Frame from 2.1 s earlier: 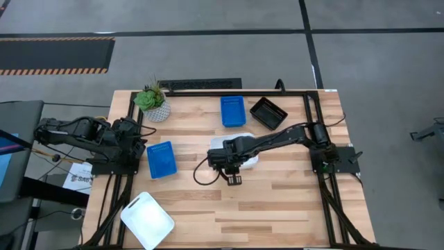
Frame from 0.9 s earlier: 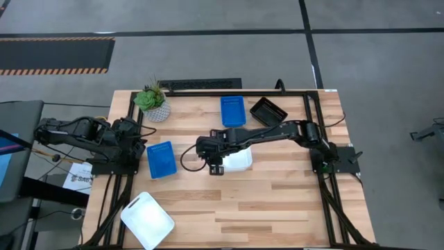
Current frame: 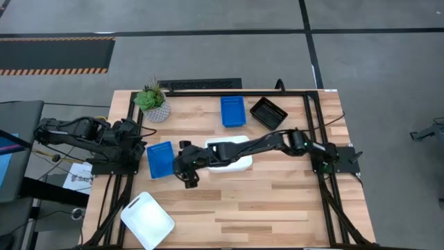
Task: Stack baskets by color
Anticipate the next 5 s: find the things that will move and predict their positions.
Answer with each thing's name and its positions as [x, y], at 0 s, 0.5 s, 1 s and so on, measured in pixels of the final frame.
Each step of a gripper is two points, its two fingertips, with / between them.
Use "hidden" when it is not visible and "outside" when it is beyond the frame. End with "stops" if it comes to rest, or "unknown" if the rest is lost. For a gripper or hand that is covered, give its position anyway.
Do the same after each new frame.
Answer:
blue plastic basket: [162, 160] [162, 160] [162, 160] [162, 160] [162, 160] [162, 160] [167, 158] [184, 152] stops
robot's left gripper: [143, 139]/[147, 143] [143, 139]/[147, 143] [147, 144]/[150, 147] [149, 152]/[149, 152] [147, 159]/[147, 159] [145, 162]/[145, 162] [153, 166]/[153, 166] [173, 160]/[173, 160] [160, 150]/[160, 150] [151, 144]/[151, 144] [151, 144]/[151, 144]
robot's right gripper: [174, 174]/[172, 163] [172, 177]/[170, 166] [184, 170]/[183, 160] [206, 177]/[205, 167] [210, 180]/[209, 171] [212, 180]/[211, 171] [214, 181]/[213, 172] [212, 165]/[213, 157] [196, 135]/[199, 126] [186, 135]/[190, 127] [186, 141]/[188, 134]

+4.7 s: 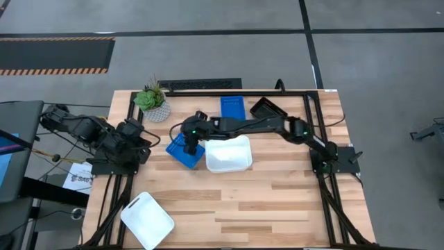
blue plastic basket: [185, 151] [185, 151] [185, 151] [186, 151] [187, 148] [188, 142] [194, 133] [195, 138] [195, 137] [194, 133] [217, 108]
robot's right gripper: [183, 138]/[186, 130] [188, 140]/[191, 133] [189, 142]/[191, 135] [190, 141]/[192, 136] [192, 139]/[192, 139] [189, 128]/[189, 128] [196, 125]/[196, 125] [198, 129]/[200, 125] [201, 136]/[204, 131] [201, 131]/[201, 131] [218, 101]/[218, 101]

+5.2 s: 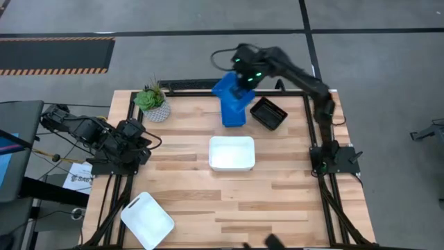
blue plastic basket: [233, 92] [234, 99] [234, 104] [233, 107] [233, 110] [232, 112] stops
white plastic basket: [147, 220] [147, 220] [147, 220] [147, 220] [147, 220] [147, 220] [147, 220] [147, 220] [147, 220] [147, 220] [156, 213]
robot's left gripper: [151, 143]/[151, 143] [152, 139]/[152, 139] [152, 139]/[152, 139] [152, 139]/[152, 139] [152, 139]/[152, 139] [152, 139]/[152, 139] [152, 140]/[152, 140] [150, 148]/[150, 148] [151, 190]/[151, 190] [148, 208]/[148, 208] [150, 189]/[150, 189]
robot's right gripper: [242, 89]/[242, 89] [247, 95]/[247, 95] [238, 107]/[238, 107] [241, 109]/[241, 109] [240, 110]/[241, 110] [240, 112]/[242, 112] [239, 108]/[245, 106] [240, 126]/[245, 121] [242, 162]/[244, 155] [242, 167]/[245, 162] [242, 171]/[244, 165]

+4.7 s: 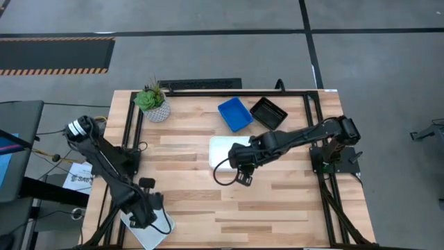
white plastic basket: [147, 220] [162, 208] [175, 198] [176, 197] [177, 198] [185, 201] [196, 204] [198, 204] [198, 204] [194, 205] [188, 205]
robot's left gripper: [148, 206]/[148, 206] [160, 183]/[160, 183] [188, 187]/[188, 187] [161, 179]/[161, 179] [148, 186]/[148, 186] [172, 182]/[172, 182] [198, 175]/[198, 175] [177, 192]/[177, 192] [171, 221]/[171, 221] [175, 216]/[175, 216] [167, 204]/[167, 204]
robot's right gripper: [242, 168]/[244, 162] [242, 174]/[244, 168] [237, 175]/[238, 169] [222, 169]/[223, 163] [222, 172]/[223, 165] [222, 173]/[223, 167] [222, 187]/[221, 177] [226, 198]/[224, 188] [224, 192]/[222, 182] stops

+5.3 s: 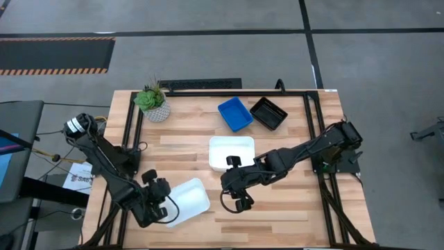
white plastic basket: [183, 202] [183, 202] [186, 201] [212, 196] [234, 196] [236, 191] [237, 190] [238, 190] [234, 179] [230, 155] [228, 147]
robot's left gripper: [168, 194]/[168, 194] [145, 208]/[145, 208] [158, 201]/[158, 201] [190, 189]/[190, 189] [206, 186]/[206, 186] [190, 180]/[190, 180] [183, 174]/[183, 174] [182, 174]/[182, 174] [182, 175]/[182, 175] [179, 179]/[179, 179] [171, 170]/[171, 170]
robot's right gripper: [224, 194]/[222, 184] [223, 192]/[222, 183] [223, 192]/[222, 182] [222, 192]/[221, 183] [232, 205]/[232, 196] [235, 214]/[236, 202] [236, 215]/[237, 205] [238, 209]/[238, 208] [235, 206]/[235, 206] [228, 166]/[228, 166] [233, 169]/[233, 168]

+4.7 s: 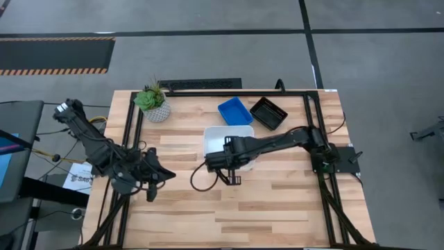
white plastic basket: [229, 144] [227, 148] [225, 152] [224, 155] stops
robot's left gripper: [175, 176]/[175, 176] [171, 169]/[171, 169] [170, 169]/[170, 169] [170, 169]/[170, 169] [170, 168]/[170, 168] [155, 148]/[155, 148] [143, 143]/[143, 143] [141, 151]/[141, 151] [146, 165]/[146, 165] [161, 167]/[161, 167] [168, 165]/[168, 165]
robot's right gripper: [231, 162]/[231, 162] [231, 169]/[231, 169] [227, 171]/[226, 171] [225, 173]/[225, 170] [225, 171]/[225, 162] [258, 145]/[256, 134] [281, 135]/[279, 124] [284, 141]/[281, 132] [285, 142]/[282, 134] [282, 140]/[281, 132] [279, 143]/[278, 135]

